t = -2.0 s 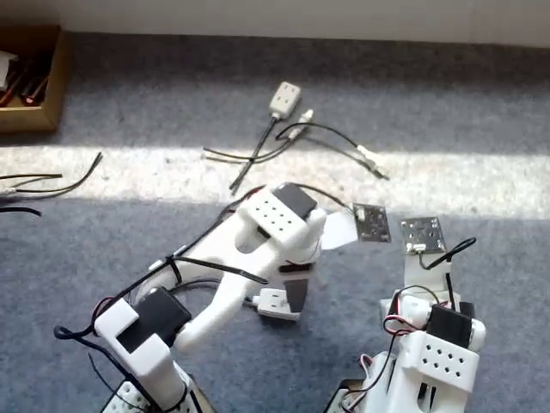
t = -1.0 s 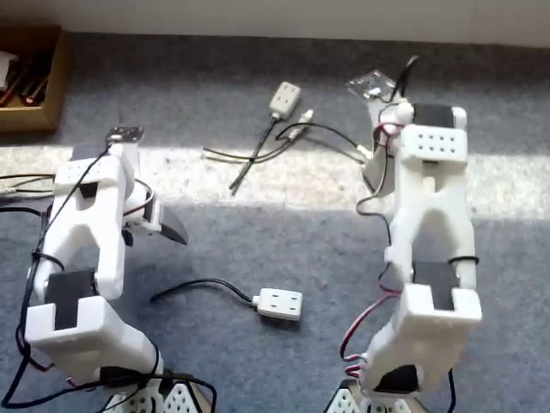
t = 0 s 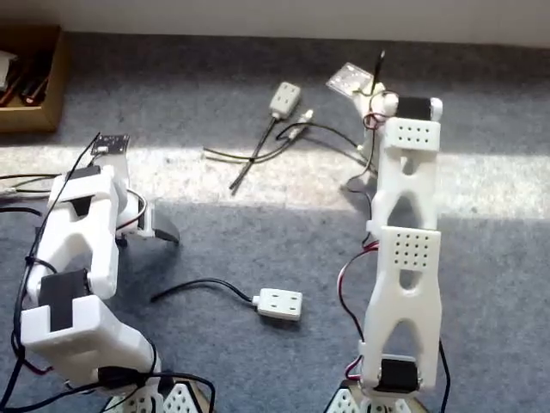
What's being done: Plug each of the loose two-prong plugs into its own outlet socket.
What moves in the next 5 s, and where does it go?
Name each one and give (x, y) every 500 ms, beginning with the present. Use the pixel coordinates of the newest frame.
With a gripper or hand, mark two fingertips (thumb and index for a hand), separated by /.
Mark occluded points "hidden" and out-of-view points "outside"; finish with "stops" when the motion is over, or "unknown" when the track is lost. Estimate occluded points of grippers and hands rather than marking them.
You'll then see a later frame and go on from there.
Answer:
white two-prong plug with black cord: (369, 157) (359, 155) (364, 156) (388, 159) (377, 215) (388, 264) (385, 268) (382, 272) (382, 283) (383, 299) (380, 297)
right gripper: (363, 174)/(388, 145) (350, 168)/(369, 146) (360, 162)/(372, 150) (382, 167)/(394, 155) (370, 224)/(382, 212) (382, 270)/(395, 259) (380, 274)/(393, 264) (377, 279)/(391, 270) (378, 287)/(392, 278) (382, 298)/(395, 287) (377, 296)/(391, 288)

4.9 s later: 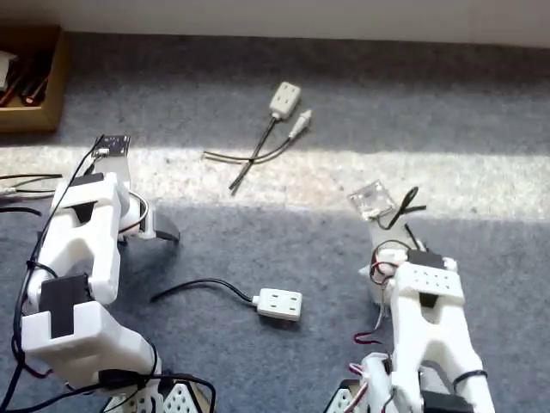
white two-prong plug with black cord: (379, 296) (383, 303) (386, 305) (382, 310) (340, 197) (308, 160) (260, 204) (249, 230) (253, 248) (259, 262) (292, 263)
left gripper: (122, 244)/(179, 242) (122, 244)/(179, 242) (122, 244)/(179, 242) (122, 244)/(180, 242) (126, 177)/(195, 177) (102, 142)/(200, 157) (143, 205)/(220, 232) (171, 219)/(253, 281) (181, 200)/(261, 266) (183, 195)/(261, 260) (158, 189)/(243, 235)
right gripper: (377, 295)/(391, 287) (378, 299)/(392, 292) (380, 299)/(394, 294) (377, 301)/(390, 296) (339, 191)/(354, 187) (307, 157)/(321, 152) (256, 199)/(270, 193) (243, 224)/(257, 218) (242, 237)/(256, 229) (249, 250)/(263, 242) (286, 256)/(300, 250)

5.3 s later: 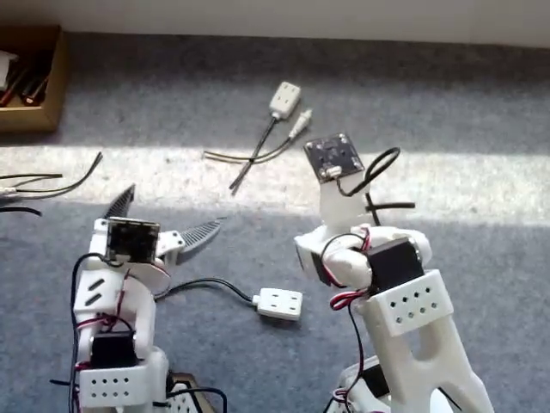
white two-prong plug with black cord: (309, 265) (297, 281) (290, 293) (298, 291) (304, 292) (297, 297) (295, 295) (303, 293) (301, 292) (299, 296) (299, 299)
left gripper: (135, 183)/(226, 218) (101, 189)/(196, 202) (75, 194)/(173, 189) stops
right gripper: (305, 258)/(320, 254) (295, 271)/(310, 269) (289, 280)/(303, 280) (297, 279)/(311, 279) (302, 279)/(316, 280) (294, 284)/(309, 284) (293, 283)/(307, 282) (299, 280)/(314, 280) (297, 279)/(312, 279) (296, 284)/(311, 284) (293, 283)/(310, 282)

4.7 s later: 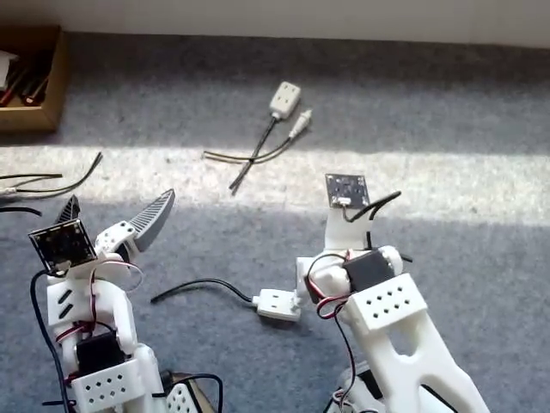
white outlet socket with black cord: (278, 305) (278, 309) (278, 313) (279, 317) (279, 318) (279, 318) hidden hidden (282, 308) stops
white two-prong plug with black cord: (300, 298) (298, 300) (296, 301) (294, 304) (296, 311) (295, 310) hidden hidden (300, 304) stops
left gripper: (75, 194)/(173, 189) (77, 197)/(174, 192) (78, 200)/(175, 194) (82, 204)/(178, 199) (102, 218)/(194, 223) (167, 250)/(229, 281) (235, 295)/(249, 358) (278, 317)/(278, 389) (280, 308)/(284, 368) (268, 290)/(267, 333) (273, 293)/(273, 337)
right gripper: (297, 286)/(312, 286) (291, 280)/(309, 279) (284, 274)/(305, 272) (306, 254)/(341, 257) (412, 207)/(497, 234) (403, 289)/(514, 305) (414, 332)/(535, 359) (430, 344)/(548, 389) (434, 348)/(548, 398) (434, 348)/(548, 398) (431, 346)/(548, 391)

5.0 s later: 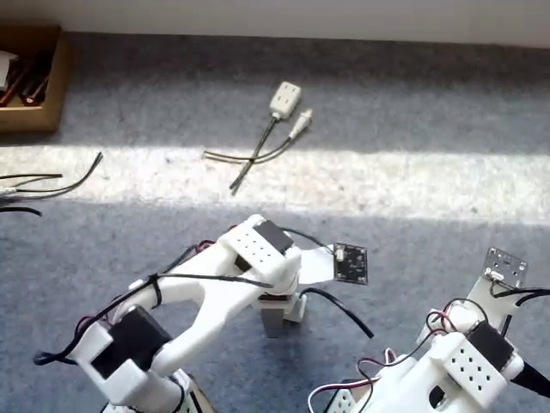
white outlet socket with black cord: (282, 305) (284, 303) (279, 293) (274, 280) (271, 271) (272, 275) (238, 256) (146, 192) (53, 127) hidden hidden
white two-prong plug with black cord: (298, 300) (301, 299) (298, 283) (293, 269) (289, 262) (288, 280) (258, 276) (175, 203) (93, 131) hidden hidden
left gripper: (273, 293)/(273, 337) (282, 293)/(283, 318) (279, 282)/(281, 305) (275, 268)/(277, 290) (266, 258)/(269, 277) (266, 264)/(267, 285) (234, 251)/(238, 275) (140, 192)/(151, 215) (45, 132)/(64, 156) outside outside

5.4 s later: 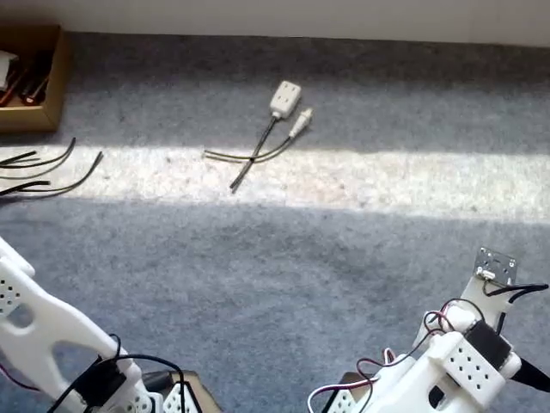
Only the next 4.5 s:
white outlet socket with black cord: (284, 102) (284, 102) (284, 102) (284, 102) (281, 92) (278, 86) stops
left gripper: outside (30, 129)/(69, 132) (186, 112)/(224, 130) (244, 103)/(271, 144) (255, 99)/(270, 137) (259, 98)/(266, 126) (257, 100)/(262, 119) (256, 101)/(262, 118) (239, 115)/(263, 126) (222, 123)/(252, 138)
right gripper: (429, 344)/(548, 386) (412, 315)/(536, 330) (404, 304)/(526, 326) stops
human hand: outside outside (144, 396)/(192, 378) (182, 401)/(197, 382) (170, 404)/(178, 384) (169, 406)/(171, 389) (182, 409)/(179, 400) (160, 411)/(175, 408) outside outside

